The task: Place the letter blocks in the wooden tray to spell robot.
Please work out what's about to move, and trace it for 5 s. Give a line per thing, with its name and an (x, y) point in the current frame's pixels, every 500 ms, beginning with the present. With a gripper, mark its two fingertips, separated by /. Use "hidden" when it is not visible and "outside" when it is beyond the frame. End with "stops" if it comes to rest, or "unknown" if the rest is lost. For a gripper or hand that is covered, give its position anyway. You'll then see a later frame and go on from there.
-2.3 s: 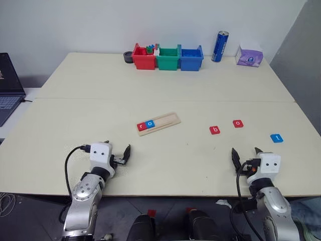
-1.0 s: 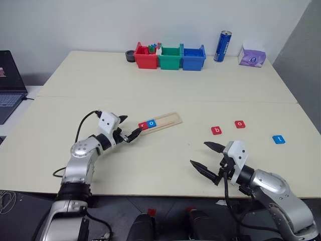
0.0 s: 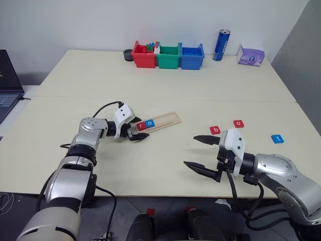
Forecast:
wooden tray: (159, 124) (160, 127) (173, 142) (189, 155) (199, 158) stops
red letter r block: (142, 127) (143, 129) (154, 141) (170, 152) (178, 155) stops
blue letter o block: (150, 124) (151, 127) (164, 140) (179, 152) (188, 155) stops
red letter b block: (215, 130) (215, 130) (217, 131) (218, 131) (218, 131) (218, 131) (216, 130) (215, 130) (216, 130) (221, 132) (232, 148)
left gripper: (141, 119)/(149, 135) (144, 123)/(149, 137) (157, 135)/(159, 151) (173, 146)/(174, 164) (182, 149)/(182, 167) (185, 150)/(185, 170) (165, 141)/(169, 160) (153, 140)/(158, 160) (149, 145)/(155, 166) (152, 146)/(156, 169) (159, 148)/(160, 173)
right gripper: (184, 161)/(193, 138) (184, 162)/(194, 138) (199, 167)/(208, 143) (212, 175)/(223, 153) (221, 180)/(233, 158) (224, 179)/(235, 157) (213, 151)/(228, 135) (207, 135)/(219, 125) (209, 133)/(219, 126) (216, 134)/(225, 128) (229, 151)/(237, 146)

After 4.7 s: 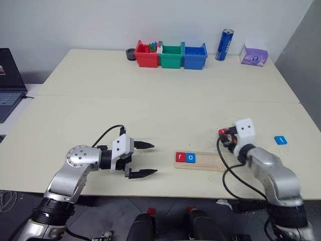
red letter b block: (224, 133) (238, 159) (238, 164) (239, 165) (239, 165) (236, 163) (204, 158) (202, 157) (200, 158) stops
left gripper: (155, 146)/(158, 170) (161, 150)/(162, 175) (161, 150)/(162, 176) (162, 149)/(164, 174) (162, 150)/(164, 176) (158, 152)/(160, 177) (150, 149)/(153, 173) (152, 149)/(155, 174) stops
right gripper: (220, 136)/(227, 130) (235, 162)/(243, 156) (229, 152)/(248, 151) (234, 156)/(248, 140) (232, 175)/(238, 156) (233, 169)/(236, 158) (202, 164)/(203, 153) (200, 162)/(201, 152) (198, 163)/(199, 152) (196, 165)/(197, 144) (200, 151)/(201, 146)

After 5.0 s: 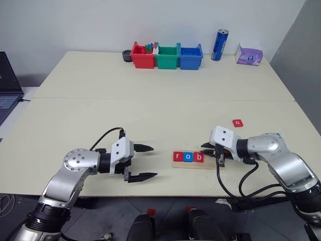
red letter o block: (238, 124) (238, 124) (238, 124) (238, 124) hidden hidden (238, 123) (238, 123) (239, 141) (240, 159) (240, 159)
right gripper: (200, 151)/(201, 146) (196, 149)/(197, 147) (196, 151)/(196, 149) (206, 158)/(207, 156) (208, 148)/(211, 144) (210, 137)/(217, 128) (221, 124)/(235, 116) (232, 126)/(242, 118) (233, 144)/(243, 137) (235, 162)/(244, 156) (228, 151)/(246, 146)

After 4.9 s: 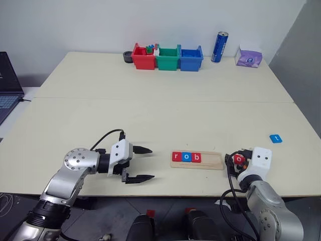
red letter o block: (240, 159) (241, 160) (240, 160) (231, 158) (221, 156) (213, 157) (209, 157) (207, 158) stops
right gripper: (226, 154)/(244, 150) (234, 139)/(254, 132) (234, 166)/(244, 150) (227, 164)/(232, 150) (219, 162)/(220, 151) (211, 163)/(212, 151) (207, 162)/(208, 151) (205, 164)/(206, 150) (204, 161)/(206, 141) (225, 136)/(241, 125) (267, 130)/(284, 125)

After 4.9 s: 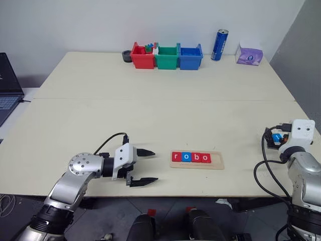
blue letter t block: (277, 138) (277, 138) (276, 137) (260, 146) (245, 156) (238, 160) (238, 160) (238, 160) (236, 158) (225, 158) (218, 159)
right gripper: (266, 128)/(283, 124) (269, 139)/(287, 130) (268, 137)/(283, 133) (253, 148)/(266, 142) (239, 159)/(249, 152) (229, 159)/(243, 153) (230, 164)/(240, 153) (231, 170)/(238, 152) (229, 164)/(233, 151) (220, 163)/(222, 152) (213, 163)/(214, 153)

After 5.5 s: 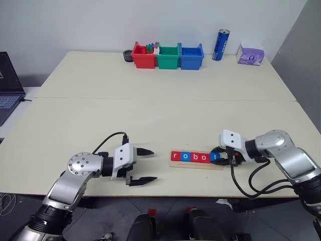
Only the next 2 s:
right gripper: (210, 162)/(211, 152) (212, 156)/(212, 147) (215, 147)/(215, 145) (212, 152)/(212, 150) (210, 154)/(210, 151)

